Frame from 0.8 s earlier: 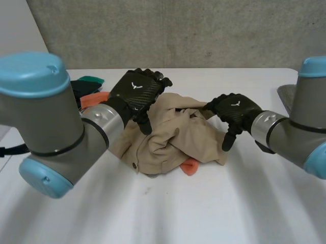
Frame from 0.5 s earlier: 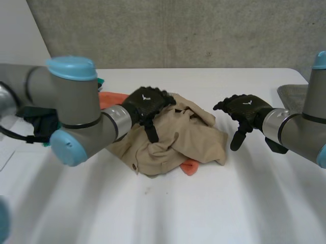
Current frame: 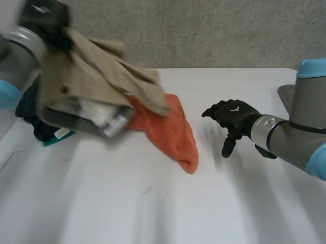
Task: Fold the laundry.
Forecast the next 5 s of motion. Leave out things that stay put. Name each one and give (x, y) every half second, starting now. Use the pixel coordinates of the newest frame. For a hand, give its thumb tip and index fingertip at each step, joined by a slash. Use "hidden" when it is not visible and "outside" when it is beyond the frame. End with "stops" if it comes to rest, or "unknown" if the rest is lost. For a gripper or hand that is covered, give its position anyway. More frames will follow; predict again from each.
khaki shorts: (97, 85) (37, 106) (36, 107) stops
orange towel: (148, 121) (148, 121) (169, 122) (190, 124) (191, 126) (199, 113) (175, 115) (157, 110) (165, 116) (181, 141) (182, 142)
left robot hand: (68, 46)/(68, 32) (25, 85)/(29, 46) (77, 106)/(81, 83) (129, 128)/(134, 120) (118, 148)/(140, 109) (134, 140)/(143, 119) (130, 107)/(136, 86) (132, 71)/(135, 47) (125, 87)/(129, 65) (121, 142)/(130, 111) (89, 155)/(104, 121)
right robot hand: (226, 155)/(202, 115) (199, 167)/(179, 127) (208, 112)/(195, 88) (217, 57)/(212, 49) (215, 53)/(211, 47) (253, 29)/(250, 21) (231, 76)/(227, 45) (205, 123)/(205, 89) (212, 134)/(207, 116) (232, 124)/(207, 98) (247, 142)/(231, 116)

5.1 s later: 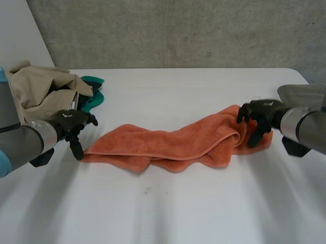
orange towel: (182, 142) (175, 140) (177, 73) (181, 46) (182, 73) (183, 100) (184, 130) (184, 70) (177, 66) (181, 109) (186, 152)
left robot hand: (80, 157)/(96, 124) (87, 145)/(97, 126) outside outside outside (71, 101)/(75, 89) (57, 137)/(66, 124) (59, 43)/(63, 30) (60, 85)/(65, 75) (52, 133)/(64, 119) (44, 181)/(64, 163)
right robot hand: (251, 145)/(239, 121) (235, 131)/(229, 115) outside outside outside (259, 132)/(259, 122) (295, 150)/(277, 135) (292, 45)/(288, 31) (271, 81)/(265, 70) (294, 126)/(284, 113) (317, 170)/(302, 157)

